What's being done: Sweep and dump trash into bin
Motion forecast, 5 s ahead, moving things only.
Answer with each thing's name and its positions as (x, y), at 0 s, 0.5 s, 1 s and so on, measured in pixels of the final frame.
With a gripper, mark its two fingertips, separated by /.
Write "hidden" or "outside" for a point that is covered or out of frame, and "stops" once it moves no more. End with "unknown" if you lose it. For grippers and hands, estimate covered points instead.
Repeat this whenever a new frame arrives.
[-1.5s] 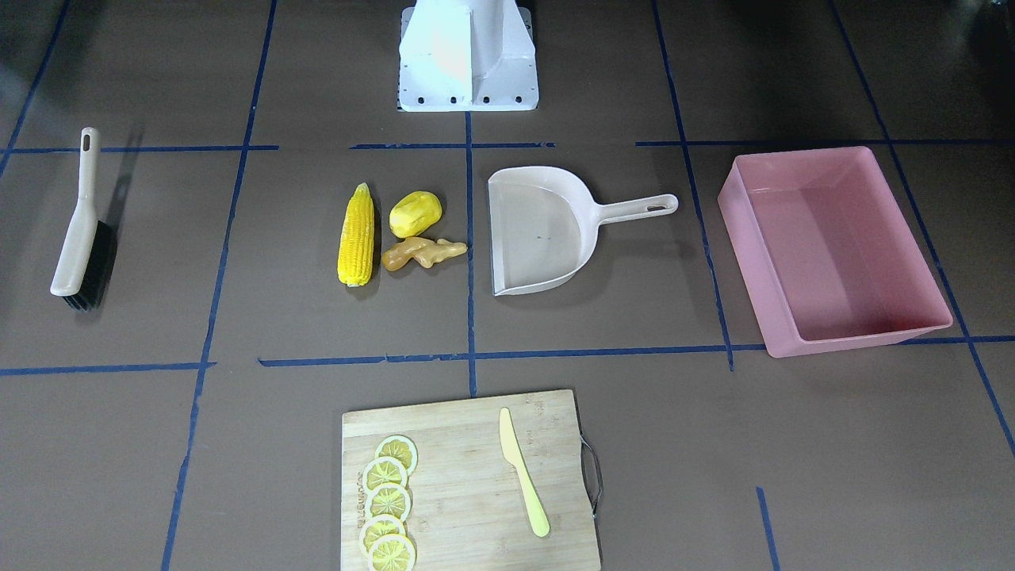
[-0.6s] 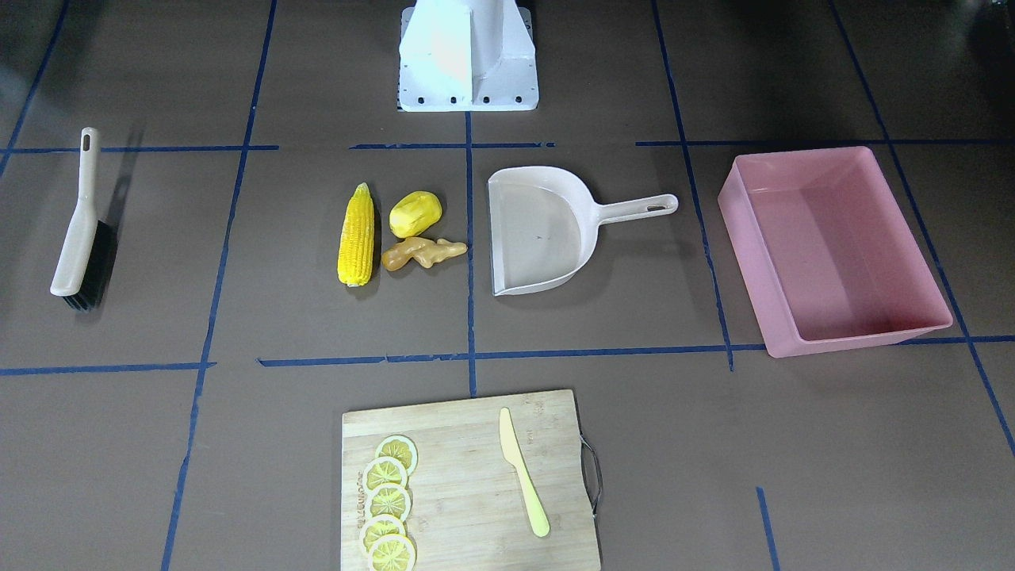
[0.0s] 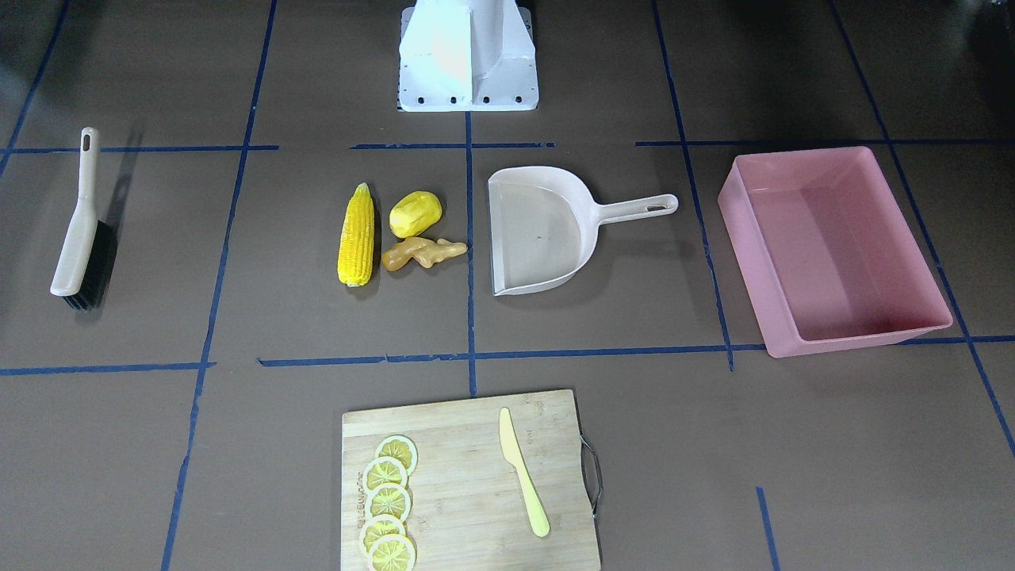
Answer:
robot's left gripper: outside outside outside outside/(952, 226) (924, 262)/(859, 225) (829, 240)/(774, 196) (740, 215)/(700, 167) (658, 202)/(637, 149) (631, 204)/(618, 152) (630, 211)/(619, 159) (628, 216)/(618, 164)
robot's right gripper: outside outside outside outside outside outside outside outside outside outside (29, 172)/outside

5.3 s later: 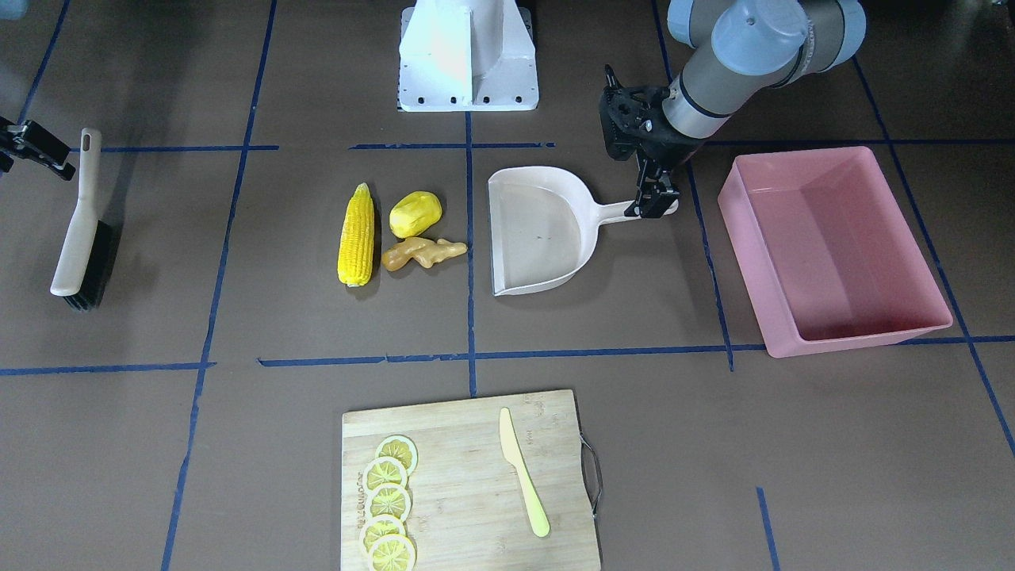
white brush with black bristles: (83, 232) (83, 232) (83, 232) (83, 232) (83, 232) (81, 231) (79, 231) (77, 230) (85, 231) (97, 232) (109, 233)
robot's left gripper: (628, 216)/(618, 164) (627, 215)/(617, 164) (627, 216)/(617, 164) (627, 216)/(617, 164) (627, 216)/(618, 164) (627, 216)/(617, 164) (627, 216)/(617, 164) (639, 216)/(628, 165) (643, 241)/(632, 192) stops
robot's right gripper: (70, 175)/(12, 167) (107, 189)/(52, 183) (122, 189)/(70, 185) (117, 175)/(67, 170) (120, 173)/(87, 171) (120, 173)/(92, 171) (115, 172)/(100, 171) (116, 170)/(100, 170) (134, 166)/(118, 165) (149, 167)/(133, 167) (153, 168)/(137, 168)

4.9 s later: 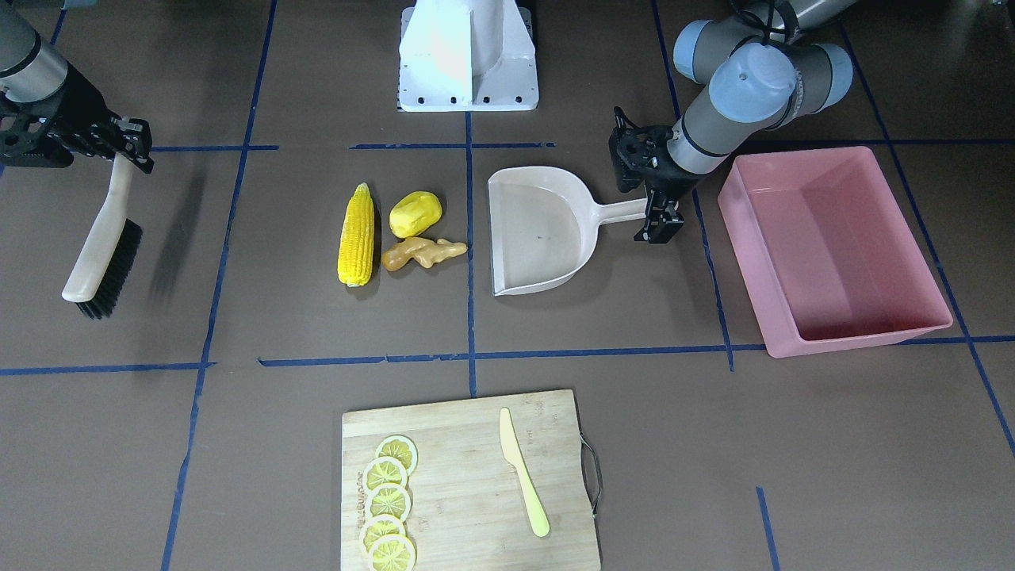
white brush with black bristles: (108, 233) (117, 235) (125, 236) (134, 238) (184, 233) (237, 227) (276, 223) (307, 221) (341, 218) (373, 213) (402, 205)
white dustpan: (553, 227) (553, 225) (553, 223) (553, 221) (547, 218) (540, 215) stops
yellow corn cob: (357, 236) (357, 236) (357, 236) (357, 236) (357, 236) (357, 236) (357, 236) (357, 236) (377, 234) (400, 230) (430, 224)
yellow lemon: (416, 213) (416, 213) (416, 213) (416, 213) (416, 213) (416, 213) (416, 213) (416, 213) (423, 211) (435, 207) (458, 198)
tan ginger root: (422, 252) (422, 252) (422, 252) (422, 252) (422, 252) (422, 252) (422, 252) (422, 252) (438, 248) (457, 241) (486, 230)
robot's left gripper: (637, 240)/(628, 192) (634, 235)/(626, 189) (632, 226)/(628, 198) (631, 219)/(628, 203) (637, 205)/(633, 188) (619, 204)/(615, 187) (615, 205)/(611, 188) stops
robot's right gripper: (152, 168)/(136, 168) (159, 171)/(143, 170) (164, 171)/(147, 171) (171, 172)/(155, 172) (222, 171)/(205, 171) (266, 159)/(249, 159) (288, 152)/(271, 152) (315, 153)/(299, 154) (340, 156)/(325, 156) (379, 150)/(364, 151) (415, 144)/(400, 144)

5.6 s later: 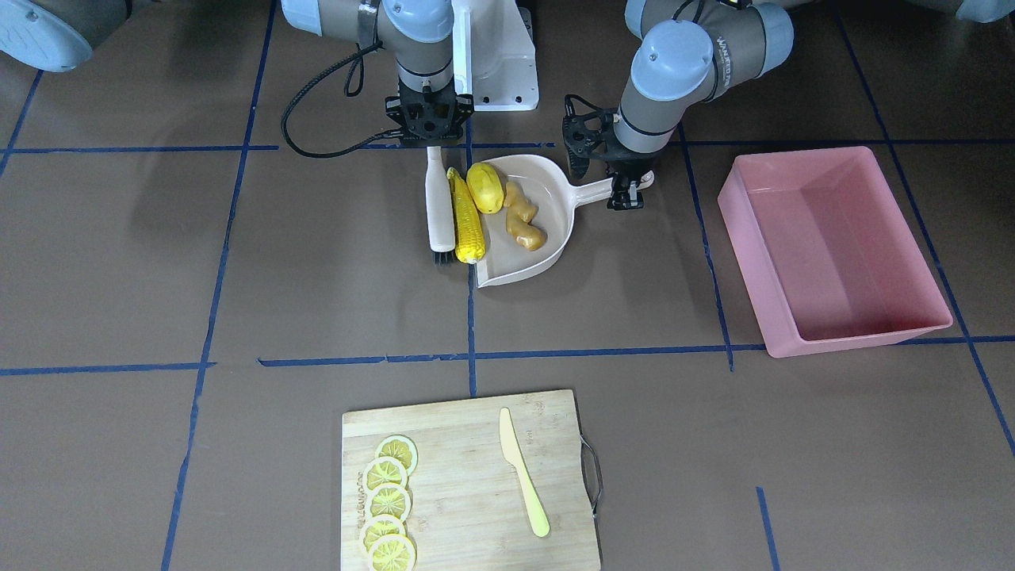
white brush with black bristles: (438, 195) (468, 202) (478, 205) (473, 205) (468, 204) (453, 200) (437, 196) (406, 202) (383, 207) (376, 208) (356, 211)
white dustpan: (533, 214) (533, 214) (531, 214) (529, 213) (526, 212) (522, 209) (518, 205) (513, 200) (509, 195) (507, 193) (518, 209)
yellow corn cob: (466, 217) (497, 216) (506, 216) (501, 218) (496, 219) (492, 214) (488, 209) (483, 203) (479, 199) (475, 196) (487, 213)
yellow lemon: (485, 187) (515, 187) (524, 187) (520, 187) (515, 187) (512, 183) (508, 178) (505, 172) (502, 167) (499, 165) (509, 181)
tan ginger root: (522, 217) (541, 220) (546, 221) (543, 221) (539, 222) (535, 219) (530, 216) (527, 211) (523, 207) (520, 206) (533, 224)
robot's left gripper: (612, 208)/(608, 191) (611, 207)/(608, 191) (610, 207)/(607, 190) (611, 207)/(607, 190) (603, 209)/(600, 193) (597, 216)/(595, 200) (594, 209)/(592, 192) (588, 199)/(586, 181) (585, 195)/(583, 177) (582, 197)/(581, 180) (590, 209)/(587, 191)
robot's right gripper: (442, 134)/(427, 135) (477, 143)/(463, 144) (489, 146)/(475, 147) (488, 145)/(473, 146) (477, 142)/(462, 143) (474, 137)/(458, 138) (460, 126)/(444, 127) (426, 131)/(408, 132) (410, 137)/(393, 137) (406, 136)/(388, 137) (393, 134)/(375, 134)

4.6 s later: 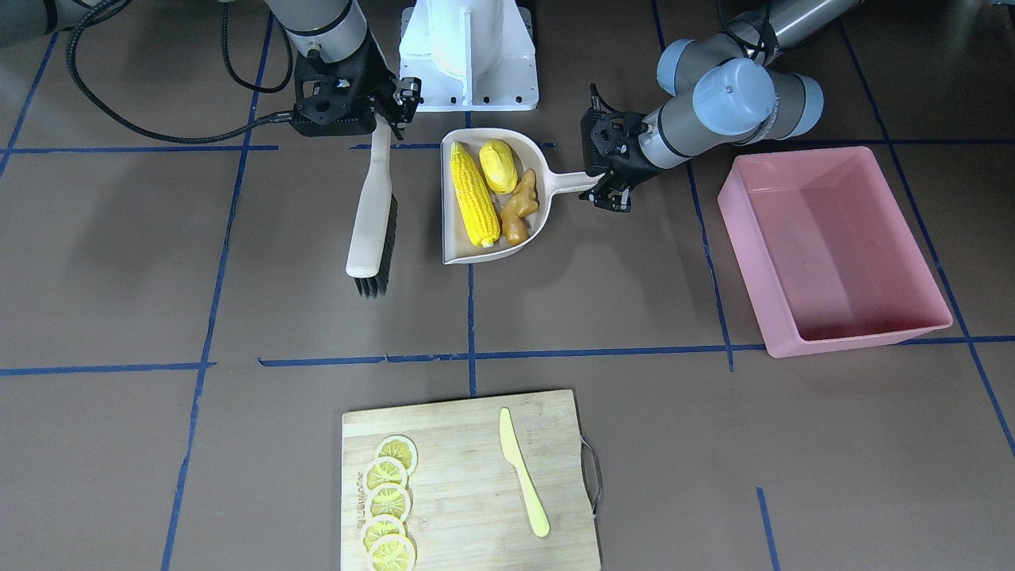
white brush with black bristles: (374, 208) (349, 212) (325, 219) (305, 228) (263, 231) (206, 230) (157, 223) (119, 205) (104, 192) stops
white dustpan: (506, 192) (522, 215) (555, 231) (627, 229) (708, 219) (794, 205) (870, 199) (930, 204) (952, 210) (958, 208) (964, 200)
yellow corn cob: (474, 195) (491, 220) (526, 236) (598, 236) (681, 229) (769, 217) (850, 211) (918, 215) (942, 222) (928, 230) (900, 238)
yellow lemon: (498, 165) (513, 187) (544, 199) (610, 193) (686, 182) (767, 168) (840, 162) (902, 167) (924, 176) (921, 182) (912, 183)
tan ginger root: (519, 206) (538, 230) (576, 244) (651, 238) (734, 227) (820, 211) (897, 202) (959, 203) (983, 206) (978, 205) (965, 199)
robot's left gripper: (582, 199)/(580, 181) (596, 215)/(593, 197) (636, 234)/(630, 215) (702, 219)/(693, 199) (803, 181)/(790, 161) (883, 161)/(869, 141) (954, 158)/(937, 140) (1013, 159)/(995, 142) outside/(1010, 146) stops
robot's right gripper: (404, 137)/(387, 137) (388, 135)/(370, 135) (370, 148)/(351, 147) (356, 156)/(338, 155) (343, 164)/(324, 162) (286, 173)/(266, 171) (205, 146)/(184, 144) (169, 130)/(149, 128) (145, 117)/(124, 114) stops

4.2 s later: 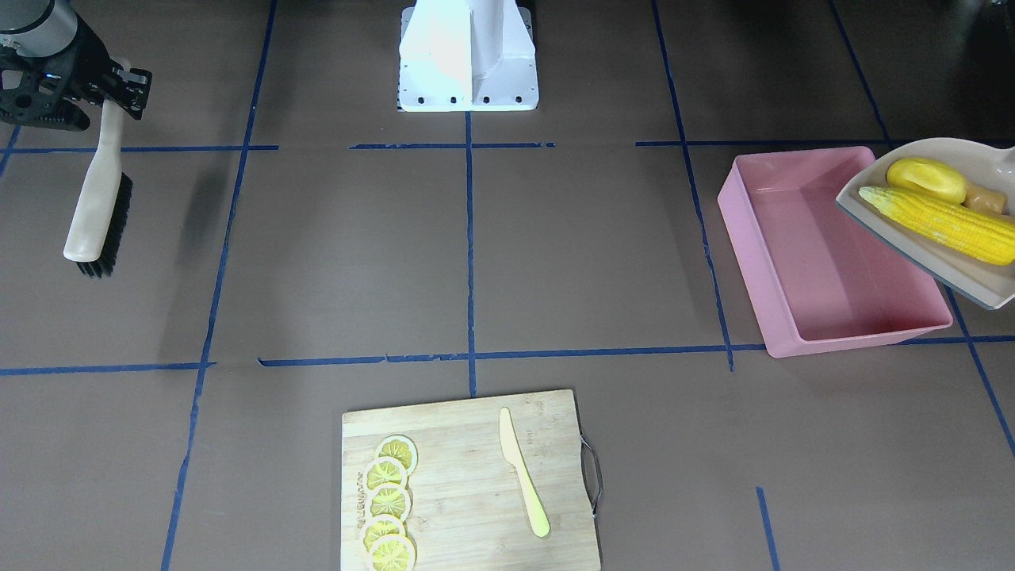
white brush with black bristles: (101, 187) (102, 187) (103, 186) (103, 186) (102, 186) (100, 186) (92, 196) (81, 211) (80, 222) (80, 233) (79, 243)
white dustpan: (955, 213) (961, 205) (967, 197) (973, 189) (982, 175) (990, 160) (970, 154) (936, 152) (849, 155) (761, 157) (682, 163)
yellow corn cob: (944, 225) (916, 233) (888, 242) (860, 250) (846, 266) (834, 283) stops
yellow lemon: (926, 181) (917, 182) (908, 184) (898, 185) (854, 191) (807, 196) (791, 198) stops
tan ginger root: (986, 208) (973, 202) (959, 196) (945, 191) (890, 212) (831, 236) (812, 244) stops
robot's left gripper: outside/(1013, 147) outside/(1011, 141) outside outside outside outside outside outside (937, 76)/(914, 62) (831, 88)/(814, 71) (785, 107)/(770, 90)
robot's right gripper: (141, 113)/(121, 111) (140, 112)/(121, 110) (140, 111)/(121, 109) (141, 111)/(121, 108) (141, 112)/(122, 109) (140, 111)/(121, 109) (130, 114)/(110, 111) (117, 141)/(100, 140) (109, 165)/(92, 164) (108, 176)/(92, 174) (116, 180)/(88, 176)

